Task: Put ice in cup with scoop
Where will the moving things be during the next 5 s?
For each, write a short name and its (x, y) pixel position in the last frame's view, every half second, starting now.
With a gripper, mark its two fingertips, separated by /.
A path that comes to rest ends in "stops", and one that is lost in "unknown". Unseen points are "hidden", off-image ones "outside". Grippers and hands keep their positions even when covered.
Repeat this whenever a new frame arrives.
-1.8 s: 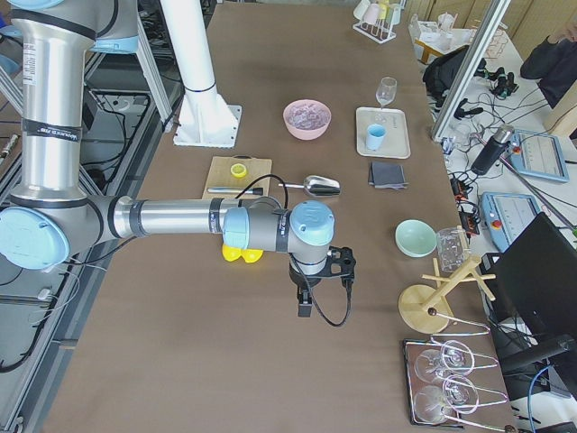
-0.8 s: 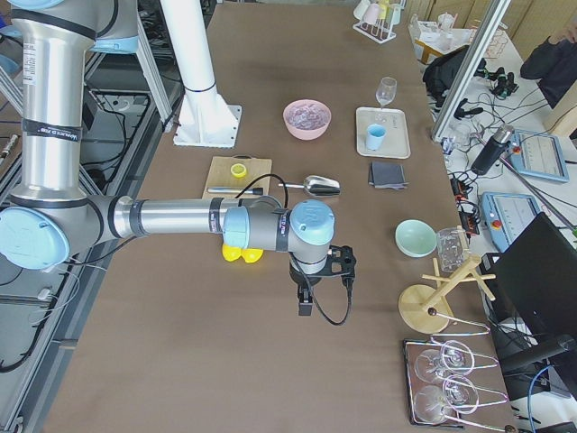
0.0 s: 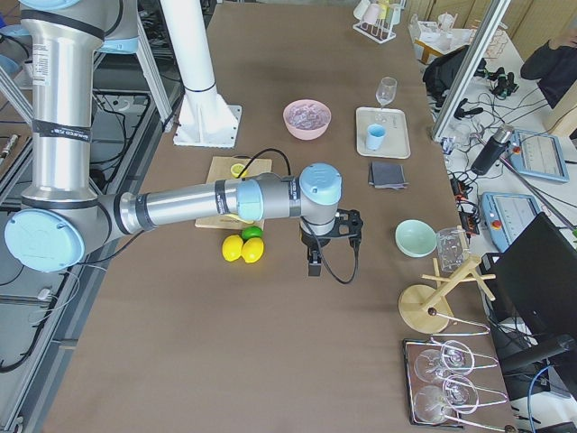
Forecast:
metal scoop: hidden hidden (316, 186) (316, 186) (316, 186) (316, 186) (316, 186) (317, 185) (323, 180) (329, 175) (333, 170)
robot's left gripper: outside outside outside/(323, 4) (330, 11)/(320, 16) (327, 29)/(314, 33) (323, 49)/(307, 51) (320, 58)/(303, 60) (314, 74)/(296, 75) (312, 82)/(294, 83) (314, 87)/(296, 88) (315, 95)/(296, 96)
robot's right gripper: (312, 245)/(313, 275) (313, 197)/(312, 222) (305, 171)/(305, 190) (288, 171)/(289, 189) (288, 179)/(288, 196) (288, 180)/(287, 196) (287, 180)/(286, 195) (286, 186)/(286, 190) (286, 180)/(286, 185) (302, 181)/(303, 185) (307, 179)/(309, 183)

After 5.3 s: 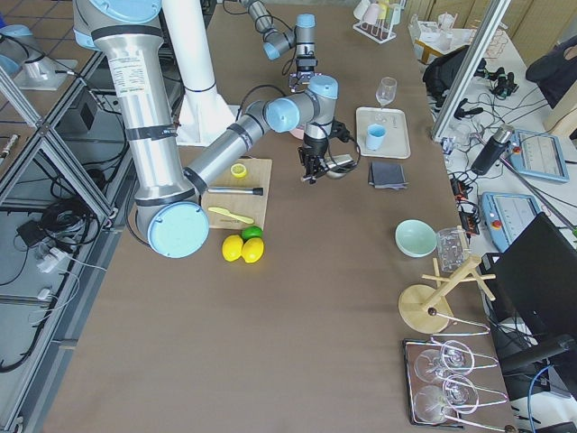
metal scoop: (335, 168) (328, 158) (320, 149) (313, 140) (308, 121) (303, 104) (302, 105) (301, 106) (299, 109) stops
robot's right gripper: (306, 181)/(310, 184) (307, 180)/(312, 183) (308, 175)/(313, 177) (294, 139)/(299, 141) (288, 109)/(293, 112) (287, 99)/(293, 100) (290, 96)/(296, 98) (291, 100)/(296, 101) (289, 104)/(294, 105) (290, 108)/(295, 109) (292, 111)/(298, 112)

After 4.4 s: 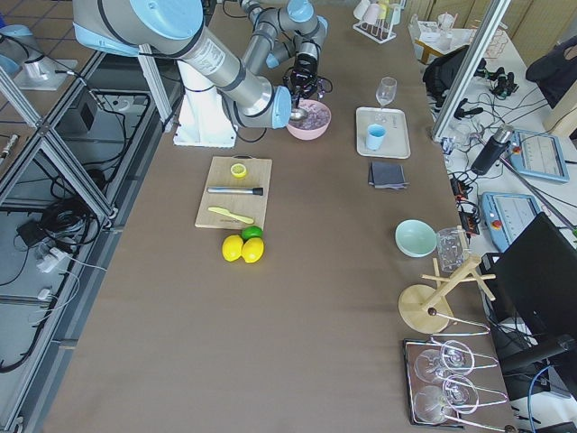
metal scoop: (298, 110) (300, 112) (303, 113) (304, 116) (304, 119) (303, 123) (300, 124) (297, 125) (294, 124) (293, 120) (292, 118)
pink bowl of ice: (307, 119) (308, 119) (308, 118) (308, 119) (306, 121) (304, 123) (301, 122) (298, 120) (295, 119) stops
robot's right gripper: (289, 107)/(295, 108) (291, 110)/(297, 111) (296, 114)/(301, 115) (298, 122)/(304, 122) (299, 131)/(304, 131) (297, 140)/(303, 140) (298, 143)/(303, 143) (297, 145)/(302, 145) (291, 150)/(296, 150) (289, 146)/(294, 146) (288, 139)/(293, 139)

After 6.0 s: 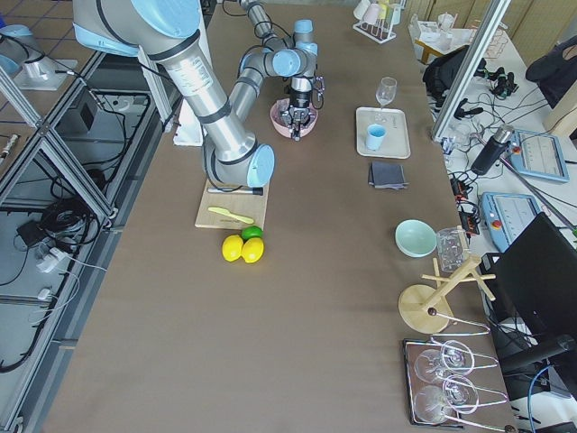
metal scoop: (293, 114) (300, 114) (310, 114) (327, 112) (336, 112) (341, 111) (346, 111) (352, 110) (358, 109) stops
robot's left gripper: (317, 100)/(298, 102) (315, 95)/(297, 97) (316, 80)/(297, 81) (319, 61)/(302, 62) (322, 40)/(308, 43) (325, 27)/(313, 31) (326, 9)/(317, 15) outside outside stops
robot's right gripper: (294, 139)/(299, 139) (300, 138)/(305, 139) (302, 134)/(307, 135) (305, 131)/(309, 134) (312, 129)/(314, 133) (314, 125)/(315, 128) (314, 120)/(315, 123) (316, 119)/(316, 123) (328, 109)/(329, 113) (332, 102)/(332, 106) (329, 102)/(328, 107)

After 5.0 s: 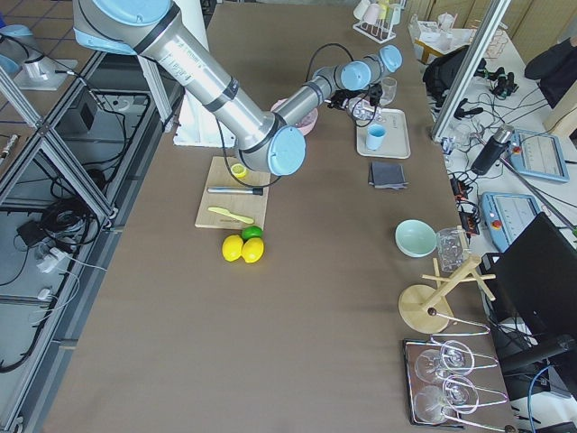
metal scoop: (361, 110) (361, 111) (362, 111) (362, 111) (362, 112) (361, 113) (357, 115) (353, 117) (339, 134) (319, 160) (308, 175)
robot's right gripper: (329, 102)/(328, 107) (328, 101)/(327, 105) (328, 97)/(327, 101) (328, 93)/(326, 98) (327, 91)/(325, 96) (327, 91)/(325, 96) (327, 92)/(325, 96) (324, 96)/(323, 100) (309, 130)/(308, 134) (283, 160)/(282, 164) (274, 173)/(273, 177)

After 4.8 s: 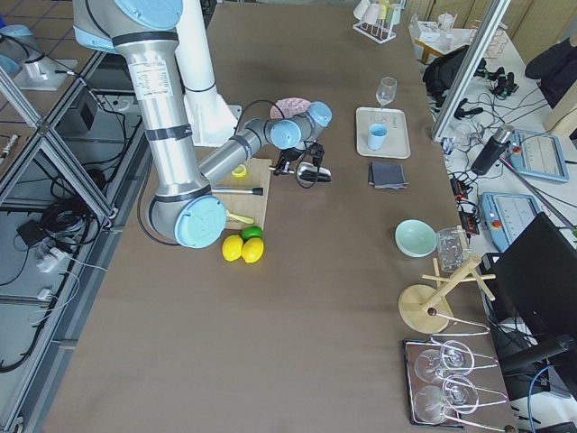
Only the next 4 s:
metal scoop: (308, 173) (308, 177) (311, 181) (315, 183) (319, 184) stops
robot's right gripper: (275, 170)/(275, 174) (275, 176)/(275, 181) (278, 181)/(278, 186) (284, 182)/(284, 186) (288, 184)/(288, 188) (289, 183)/(289, 188) (291, 181)/(290, 185) (292, 180)/(292, 189) (294, 172)/(294, 190)

